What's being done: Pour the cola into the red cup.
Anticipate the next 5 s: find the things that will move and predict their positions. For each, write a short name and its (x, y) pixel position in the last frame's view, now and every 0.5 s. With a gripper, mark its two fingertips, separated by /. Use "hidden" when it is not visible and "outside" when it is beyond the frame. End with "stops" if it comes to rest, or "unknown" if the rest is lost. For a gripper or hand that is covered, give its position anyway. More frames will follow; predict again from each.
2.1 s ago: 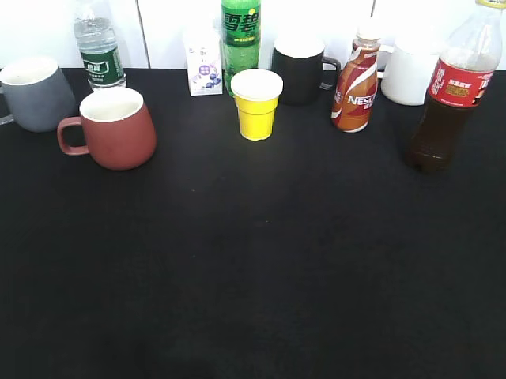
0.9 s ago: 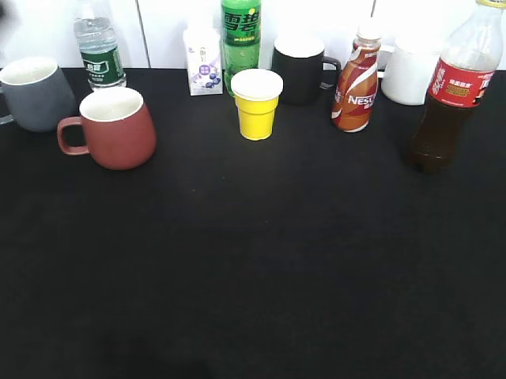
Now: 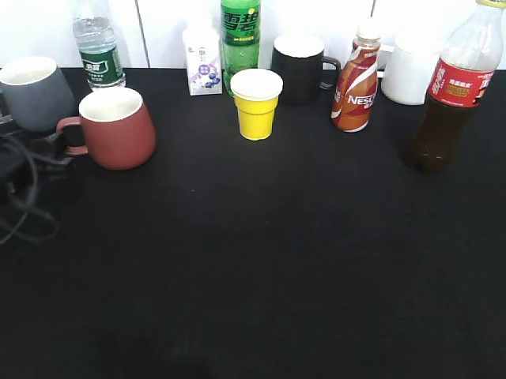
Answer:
red mug: (113, 129) (110, 127) (127, 126) (145, 124) (149, 124) (149, 125) (149, 125) (151, 127) (158, 133) (242, 157) (322, 150)
cola bottle with red label: (456, 88) (456, 88) (456, 88) (456, 88) (456, 88) (456, 88) (456, 87) (457, 87) (461, 89) (472, 43) (482, 22)
robot's left gripper: (25, 142)/(59, 140) (67, 121)/(79, 122) (69, 82)/(72, 83) (109, 75)/(112, 77) (126, 85)/(129, 87) (126, 87)/(128, 89) (125, 87)/(128, 89) (125, 88)/(128, 90) (126, 89)/(129, 91) (236, 101)/(238, 103) (293, 94)/(295, 97)
robot's right gripper: outside outside outside outside outside (461, 140)/outside (417, 123)/(463, 119) (418, 105)/(453, 102) (418, 106)/(451, 103) (427, 55)/(467, 30) (433, 39)/outside

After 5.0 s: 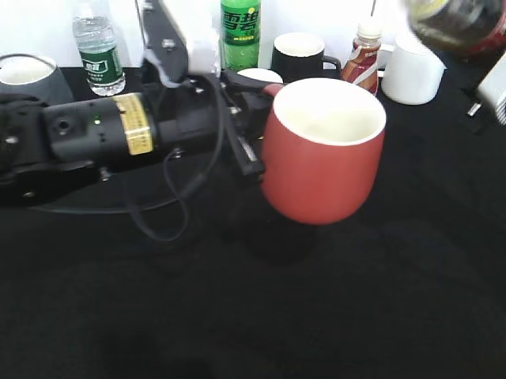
red mug: (322, 149) (329, 158) (334, 165) (334, 168) (304, 131) (241, 56) (133, 86) (135, 119) (137, 123) stops
cola bottle with red label: (482, 21) (474, 33) (468, 42) (467, 42) (469, 33) (473, 18) (477, 12) (474, 20) (481, 16) (439, 74) (440, 79)
robot's left gripper: (291, 95)/(293, 97) (303, 106)/(305, 109) (307, 109)/(309, 112) (307, 111)/(309, 114) (303, 103)/(305, 105) (200, 4)/(203, 6) (89, 66)/(92, 67) (101, 109)/(104, 110) (66, 129)/(89, 132) (73, 98)/(99, 107) (77, 102)/(102, 112)
robot's right gripper: (432, 39)/outside (437, 40)/outside (445, 43)/outside (448, 40)/outside (440, 40)/outside (426, 45)/(465, 26) (432, 37)/(470, 24) (426, 51)/(462, 39) (428, 49)/(465, 39) (402, 97)/(433, 91) (408, 120)/(452, 115)

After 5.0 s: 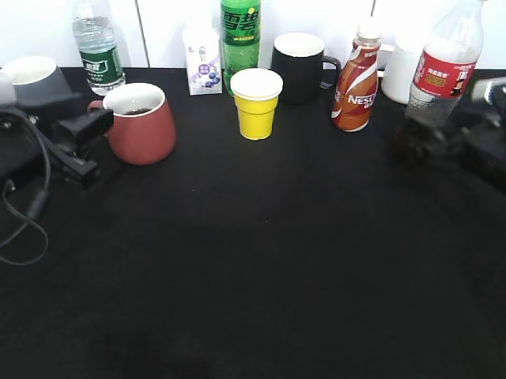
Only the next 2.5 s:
robot's left gripper: (78, 106)/(103, 116) (33, 131)/(61, 134) outside outside outside outside
robot's right gripper: (412, 126)/(457, 121) (490, 115)/outside outside outside outside outside

